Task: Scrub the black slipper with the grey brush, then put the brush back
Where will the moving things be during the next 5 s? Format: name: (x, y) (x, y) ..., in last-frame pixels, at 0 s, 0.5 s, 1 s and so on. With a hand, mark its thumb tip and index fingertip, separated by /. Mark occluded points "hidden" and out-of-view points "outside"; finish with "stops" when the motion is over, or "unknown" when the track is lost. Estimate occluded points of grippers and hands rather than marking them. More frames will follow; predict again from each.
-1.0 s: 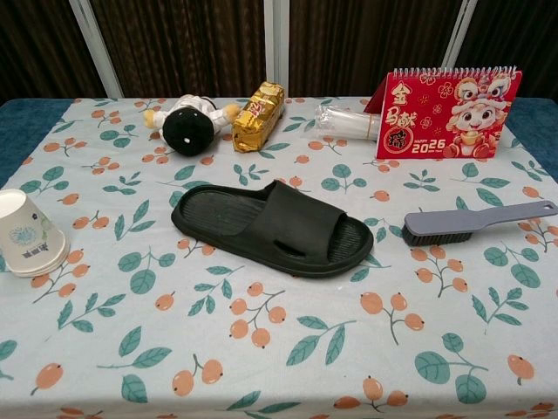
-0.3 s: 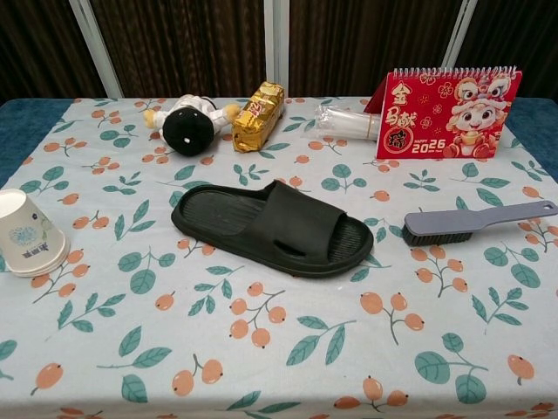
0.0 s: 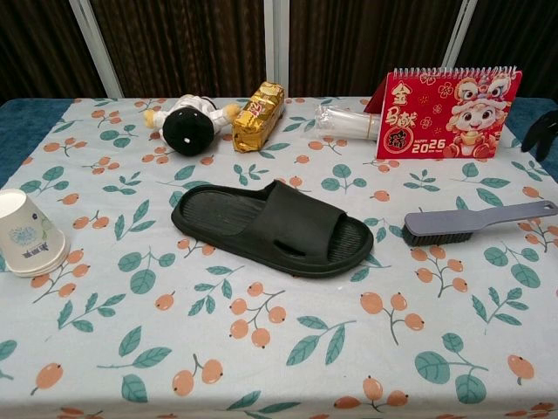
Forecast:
grey brush: (476, 222) (476, 222) (476, 222) (475, 221) (473, 219) (471, 208) (475, 199) (459, 144) (423, 113) (420, 119) (411, 139)
left robot hand: outside outside outside outside outside outside outside outside (107, 192)/(172, 97) (196, 227)/(266, 160) (191, 235)/(269, 183)
right robot hand: (556, 196)/(524, 149) (526, 235)/(490, 194) (519, 244)/(490, 210) (506, 248)/(490, 218) (496, 245)/(485, 216) (486, 234)/(484, 204) (503, 219)/(490, 201) (492, 170)/(474, 153) (456, 138)/(437, 121) (452, 144)/(433, 126) (444, 162)/(424, 146)

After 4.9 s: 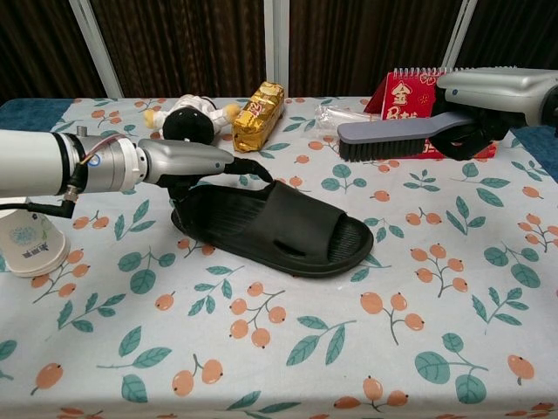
grey brush: (419, 132) (379, 168) (333, 181) (340, 172) (330, 193) (338, 200) (336, 209) (336, 183) (348, 217) (419, 165) (432, 177)
left robot hand: (191, 236)/(271, 181) (194, 234)/(261, 190) (192, 234)/(262, 191) (195, 235)/(264, 192) (193, 234)/(262, 191) (194, 235)/(263, 192) (192, 234)/(262, 192) (195, 235)/(264, 192) (196, 235)/(264, 192) (209, 224)/(269, 159) (150, 167)/(198, 76)
right robot hand: (452, 156)/(432, 140) (413, 187)/(396, 170) (373, 192)/(356, 175) (379, 189)/(361, 172) (371, 209)/(352, 190) (384, 210)/(363, 192) (380, 220)/(359, 201) (379, 197)/(359, 179) (394, 227)/(370, 210) (459, 186)/(439, 170) (460, 190)/(449, 169)

